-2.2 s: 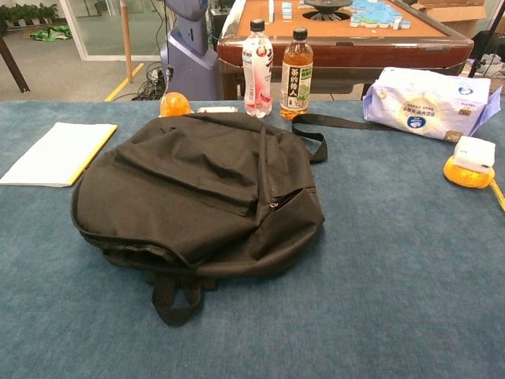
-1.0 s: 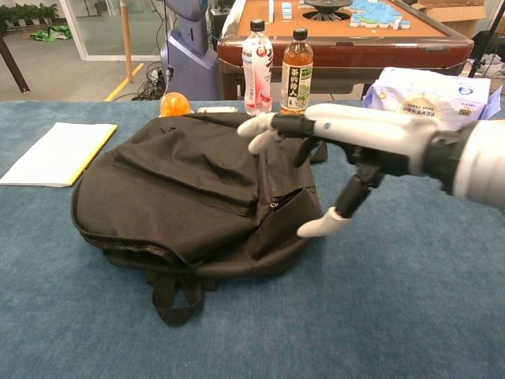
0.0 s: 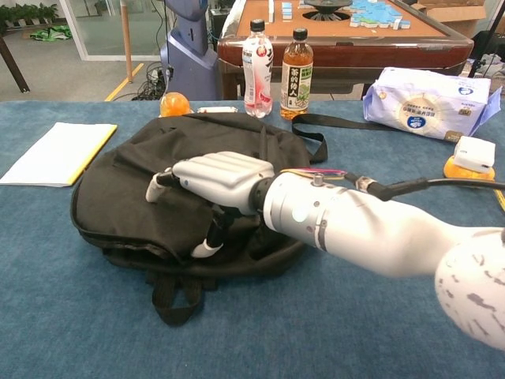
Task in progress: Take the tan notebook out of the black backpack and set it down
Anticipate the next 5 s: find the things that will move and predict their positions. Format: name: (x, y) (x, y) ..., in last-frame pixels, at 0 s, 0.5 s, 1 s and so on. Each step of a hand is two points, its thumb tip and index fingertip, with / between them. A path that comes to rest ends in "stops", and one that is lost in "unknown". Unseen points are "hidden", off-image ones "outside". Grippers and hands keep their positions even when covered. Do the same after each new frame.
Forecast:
black backpack: (200, 197) (201, 197) (200, 194) (198, 188) stops
left robot hand: outside outside outside (88, 184)/(95, 170) (114, 198)/(119, 184) (144, 219)/(159, 195) (154, 237)/(181, 188) (161, 246)/(191, 187) (165, 246)/(194, 186) (166, 244)/(194, 187) (166, 235)/(187, 192)
right robot hand: (193, 255)/(149, 200) (175, 190)/(175, 172) (180, 134)/(188, 114) (181, 118)/(192, 100) (187, 110)/(198, 92) (191, 107)/(203, 89) (195, 111)/(207, 93) (194, 114)/(206, 96) (192, 115)/(204, 96) stops

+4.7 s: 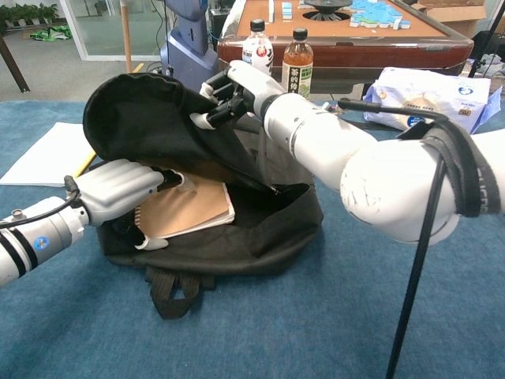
black backpack: (199, 185) (198, 183) (195, 180) (193, 177) (194, 175) (193, 177) (195, 178) (196, 183) (196, 188) stops
tan spiral notebook: (181, 193) (178, 185) (173, 171) (167, 159) (148, 147) (110, 122) (69, 71) (51, 46) (29, 27) (24, 27) (43, 43)
left robot hand: (167, 243)/(194, 189) (163, 226)/(181, 189) (155, 197)/(164, 174) (147, 170)/(144, 162) (125, 146)/(121, 137) (71, 91)/(62, 77) outside outside outside outside outside
right robot hand: (191, 116)/(203, 97) (190, 116)/(202, 97) (191, 112)/(202, 94) (190, 107)/(202, 90) (196, 105)/(208, 88) (200, 111)/(213, 94) (201, 119)/(215, 101) (197, 142)/(209, 122) (194, 161)/(203, 143) (183, 190)/(166, 128) (262, 137)/(236, 51)

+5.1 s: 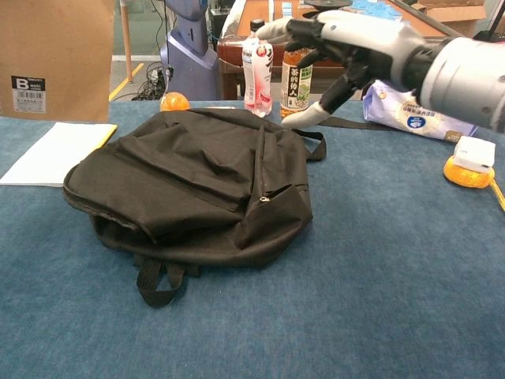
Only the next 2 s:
tan spiral notebook: (47, 46) (73, 93) (79, 157) (81, 183) (81, 183)
left robot hand: outside (71, 47)/(65, 35) (99, 85)/(108, 49) outside outside
right robot hand: (282, 122)/(256, 34) (366, 77)/(347, 0) (429, 70)/(418, 0) outside outside

